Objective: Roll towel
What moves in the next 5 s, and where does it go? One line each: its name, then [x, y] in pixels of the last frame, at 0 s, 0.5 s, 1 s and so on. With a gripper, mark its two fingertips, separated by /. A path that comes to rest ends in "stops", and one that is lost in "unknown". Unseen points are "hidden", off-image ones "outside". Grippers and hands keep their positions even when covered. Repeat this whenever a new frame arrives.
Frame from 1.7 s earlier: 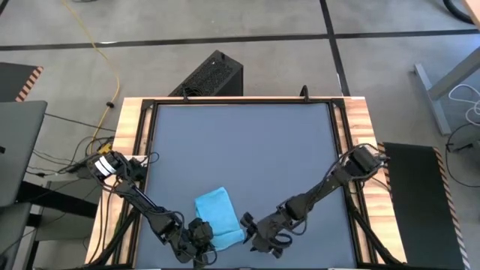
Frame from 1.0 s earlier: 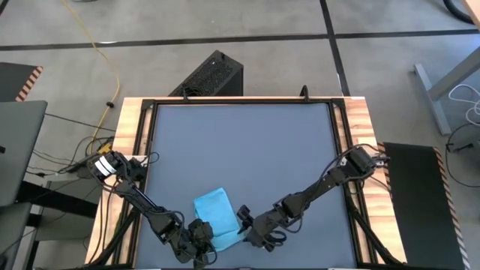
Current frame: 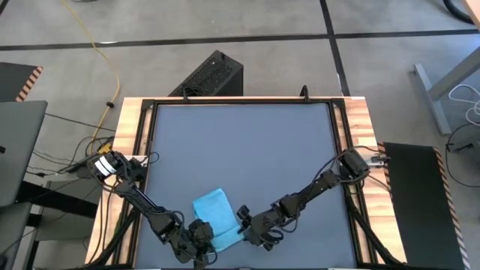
light blue towel: [218, 222] [220, 221] [221, 221] stops
robot's left gripper: [215, 251]/[215, 251] [215, 252]/[215, 252] [211, 250]/[212, 254] [209, 245]/[210, 250] [223, 232]/[224, 239] [221, 227]/[222, 234] [221, 229]/[221, 231] [220, 230]/[220, 230] [219, 233]/[219, 233] stops
robot's right gripper: [243, 239]/[238, 232] [240, 235]/[237, 231] [244, 235]/[244, 235] [242, 229]/[242, 228] [242, 224]/[242, 224] [241, 222]/[241, 222] [239, 219]/[241, 217] [242, 213]/[245, 209] [247, 234]/[245, 227] [246, 238]/[242, 228] [244, 237]/[239, 227]

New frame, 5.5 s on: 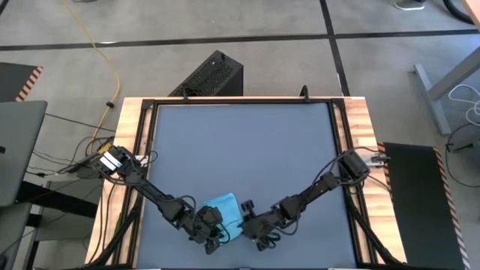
robot's left gripper: [223, 234]/[223, 234] [216, 226]/[218, 231] [218, 227]/[219, 233] [214, 223]/[216, 229] [218, 222]/[219, 226] [216, 221]/[217, 224] [215, 221]/[215, 223] [213, 212]/[213, 214] [222, 228]/[222, 230] [220, 224]/[220, 226] [219, 224]/[219, 226]
robot's right gripper: [241, 233]/[239, 227] [243, 237]/[243, 235] [243, 237]/[242, 235] [241, 235]/[241, 234] [241, 233]/[242, 232] [242, 226]/[242, 225] [242, 221]/[243, 221] [243, 219]/[244, 218] stops

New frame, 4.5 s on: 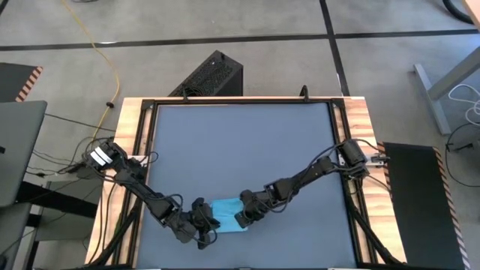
robot's left gripper: [220, 224]/[220, 226] [219, 224]/[219, 226] [218, 224]/[219, 226] [219, 223]/[220, 225] [220, 223]/[220, 225] [220, 224]/[221, 226] [220, 224]/[221, 226] [220, 224]/[221, 226] [219, 227]/[220, 229] [217, 234]/[217, 236] [219, 232]/[219, 234]
robot's right gripper: [242, 219]/[245, 217] [242, 219]/[247, 216] [245, 214]/[250, 211] [248, 230]/[247, 221] [244, 239]/[240, 227] [248, 239]/[242, 229] [244, 230]/[239, 220] [244, 229]/[240, 218] [240, 224]/[240, 223] [242, 231]/[242, 230] [244, 236]/[245, 235]

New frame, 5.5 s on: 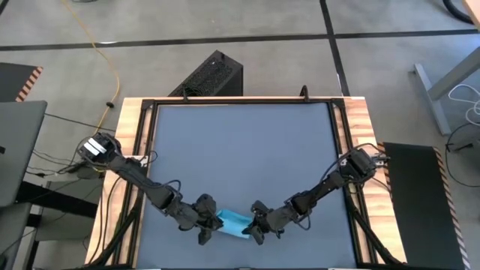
robot's left gripper: [224, 223]/[224, 225] [229, 210]/[229, 212] [228, 212]/[228, 214] [223, 210]/[223, 211] [219, 208]/[219, 208] [220, 202]/[220, 202] [230, 222]/[230, 222] [224, 223]/[224, 223] [227, 222]/[227, 222] [233, 223]/[233, 223] [229, 214]/[229, 214]
robot's right gripper: [246, 235]/[247, 234] [248, 236]/[248, 235] [248, 235]/[248, 235] [249, 236]/[250, 236] [252, 237]/[252, 236] [254, 233]/[255, 233] [250, 229]/[251, 229] [250, 229]/[250, 228] [247, 228]/[250, 227] [246, 228]/[250, 227] [245, 225]/[250, 224]

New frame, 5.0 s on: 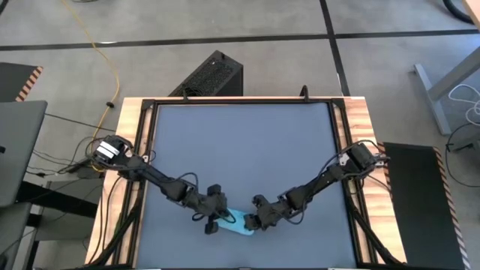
robot's left gripper: [229, 214]/[229, 214] [228, 209]/[228, 209] [228, 210]/[228, 210] [228, 210]/[228, 210] [228, 211]/[228, 211] [228, 212]/[228, 212] [227, 213]/[227, 213] [228, 213]/[228, 213] [229, 212]/[228, 218] [236, 209]/[237, 219] [240, 215]/[241, 225]
robot's right gripper: [245, 225]/[250, 224] [256, 217]/[260, 215] [253, 223]/[254, 218] [253, 218]/[256, 213] [250, 222]/[252, 217] [251, 223]/[254, 216] [247, 221]/[250, 214] [248, 216]/[248, 216] [245, 221]/[245, 221] stops

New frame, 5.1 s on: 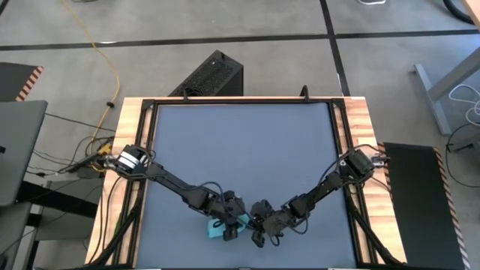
light blue towel: [229, 225] [218, 224] [191, 211] [173, 197] stops
robot's left gripper: [239, 217]/[240, 227] [228, 222]/[229, 223] [193, 196]/[194, 196] [169, 181]/[170, 182] [176, 183]/[179, 184] [173, 183]/[180, 186] [172, 179]/[179, 182] [178, 175]/[184, 180] [187, 188]/[190, 193] [187, 183]/[188, 183] [191, 176]/[191, 176]
robot's right gripper: [243, 224]/[243, 223] [249, 221]/[251, 216] [266, 200]/[268, 196] [266, 196]/[268, 192] [264, 193]/[266, 189] stops

